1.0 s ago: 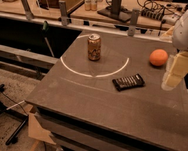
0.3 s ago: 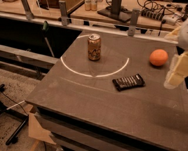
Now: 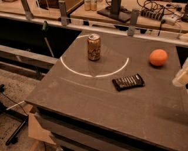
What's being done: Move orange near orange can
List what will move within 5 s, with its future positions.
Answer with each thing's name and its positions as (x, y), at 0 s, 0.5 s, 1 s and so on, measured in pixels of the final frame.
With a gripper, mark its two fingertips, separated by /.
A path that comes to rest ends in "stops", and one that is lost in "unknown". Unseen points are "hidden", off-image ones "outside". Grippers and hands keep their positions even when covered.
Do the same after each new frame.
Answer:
orange fruit: (159, 58) (159, 58) (159, 58) (159, 58) (159, 58) (159, 58) (159, 58) (158, 58) (157, 58) (145, 54) (131, 53)
robot gripper with cream fingers: (176, 83)/(181, 37) (183, 79)/(187, 40) (182, 76)/(187, 42) (179, 75)/(187, 45) (173, 74)/(185, 47) (166, 73)/(180, 49) (158, 71)/(176, 50) (153, 68)/(163, 52) (153, 65)/(159, 54) (142, 61)/(148, 50) (127, 61)/(133, 50)

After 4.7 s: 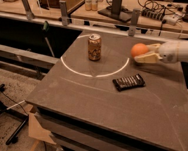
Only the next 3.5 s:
orange fruit: (140, 52) (126, 54) (115, 57) (108, 58) (104, 58) (105, 58) stops
robot gripper with cream fingers: (136, 59)/(142, 48) (123, 62)/(129, 50) (113, 64)/(118, 53) (105, 66)/(110, 55) (101, 65)/(107, 55) (102, 68)/(112, 52) (109, 67)/(123, 46) (115, 65)/(130, 42)

